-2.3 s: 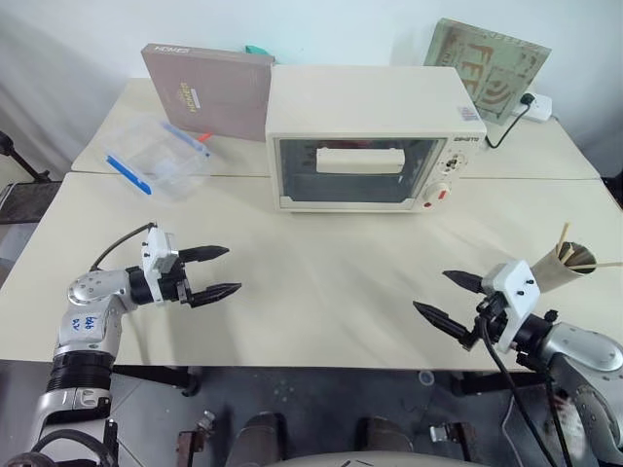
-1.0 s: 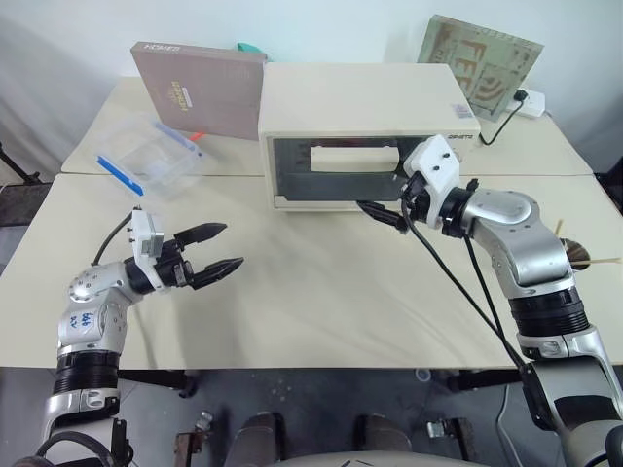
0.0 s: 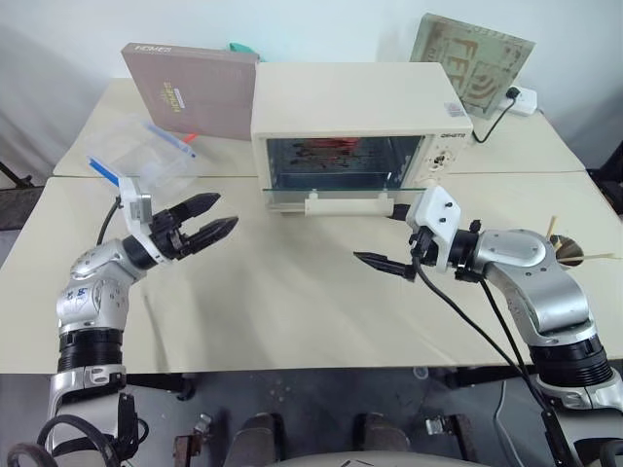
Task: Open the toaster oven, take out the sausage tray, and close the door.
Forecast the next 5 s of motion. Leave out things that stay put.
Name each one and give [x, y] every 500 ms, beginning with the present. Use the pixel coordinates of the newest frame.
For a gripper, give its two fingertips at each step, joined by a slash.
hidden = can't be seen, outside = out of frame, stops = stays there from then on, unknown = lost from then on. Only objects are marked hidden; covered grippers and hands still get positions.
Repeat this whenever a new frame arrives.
glass toaster oven door: [342, 197] [345, 199] [347, 214] [349, 226] [348, 236] [341, 239] [331, 239] stops
metal baking tray: [328, 150] [332, 149] [337, 148] [342, 148] [342, 148] [333, 147] [321, 147] [323, 147] [324, 147] [324, 161] [327, 176]
red sausage: [331, 140] [335, 140] [340, 139] [345, 138] [345, 138] [336, 138] [324, 137] [326, 137] [327, 137] [327, 147] [328, 160]
left gripper: [221, 196]/[238, 218] [257, 181]/[262, 190] [288, 193]/[290, 198] [297, 213]/[299, 216] [301, 236]/[302, 239] [292, 232]/[293, 235] [260, 230]/[262, 233] [237, 216]/[250, 234] [225, 198]/[248, 225] stops
right gripper: [352, 253]/[385, 211] [350, 254]/[387, 213] [360, 276]/[391, 235] [370, 294]/[387, 251] [366, 272]/[384, 225] [356, 210]/[370, 189] [344, 156]/[354, 167] [341, 156]/[349, 167] [340, 160]/[343, 164] [339, 175]/[341, 180] [340, 191]/[341, 196]

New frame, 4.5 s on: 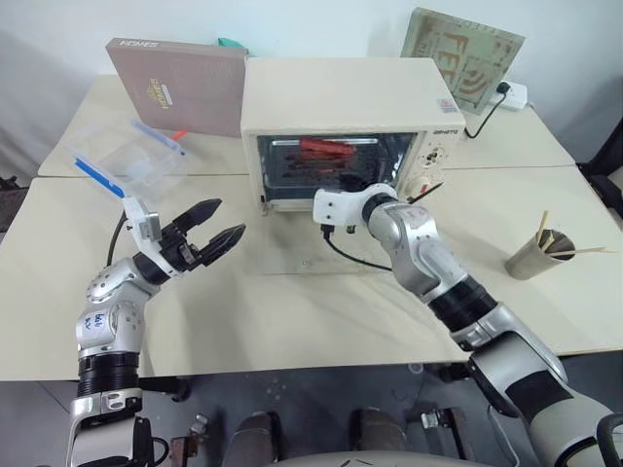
glass toaster oven door: [331, 239] [330, 239] [330, 239] [335, 239] [339, 238] [339, 238] [340, 239] [345, 240] [346, 240] stops
metal baking tray: [324, 161] [327, 176] [329, 192] [329, 210] [334, 217] [337, 218] [334, 222] [334, 219] [332, 231] [332, 234] [282, 247]
red sausage: [327, 147] [328, 160] [330, 174] [326, 191] [325, 198] [326, 197] [319, 200] [319, 196] [316, 209] [316, 212] [267, 225]
left gripper: [222, 200]/[245, 225] [222, 202]/[245, 225] [222, 203]/[245, 224] [227, 209]/[246, 227] [230, 221]/[247, 232] [242, 222]/[246, 236] [265, 216]/[259, 240] [279, 225]/[274, 237] [280, 242]/[276, 248] [282, 247]/[280, 253] [235, 262]/[233, 268]
right gripper: [339, 175]/[341, 180] [340, 191]/[341, 196] [341, 207]/[342, 213] [339, 225]/[341, 231] [343, 234]/[345, 240] [347, 236]/[349, 242] [344, 241]/[346, 247] [346, 237]/[348, 243] [343, 249]/[345, 255] [330, 261]/[333, 294] [372, 257]/[370, 299]

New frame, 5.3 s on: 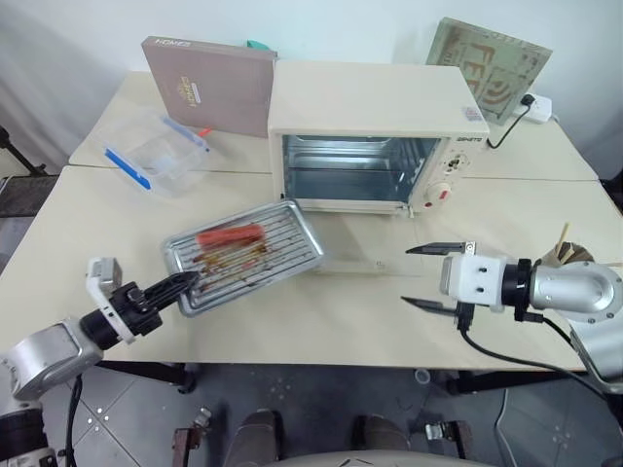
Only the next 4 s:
glass toaster oven door: [349, 241] [348, 241] [352, 204] [355, 175] [360, 171] [364, 167] [369, 166] [365, 165] [357, 164]
metal baking tray: [244, 256] [187, 245] [176, 242] [199, 248] [256, 263] [314, 278] [347, 284] [342, 284] [336, 284]
red sausage: [230, 234] [176, 238] [180, 255] [204, 264] [253, 273] [302, 282] [341, 268] [343, 260] [339, 260]
left gripper: [200, 273]/[197, 279] [153, 272]/[153, 278] [148, 271]/[148, 276] [169, 273]/[169, 278] [218, 277]/[217, 282] [267, 281]/[264, 285] [300, 276]/[297, 278] [294, 263]/[286, 273] [246, 247]/[249, 267]
right gripper: [405, 252]/[400, 297] [423, 272]/[424, 275] [407, 238]/[408, 241] [399, 216]/[400, 219] [399, 233]/[399, 235] [398, 249]/[398, 252] [411, 257]/[412, 260] [433, 266]/[431, 275] [452, 268]/[448, 299]

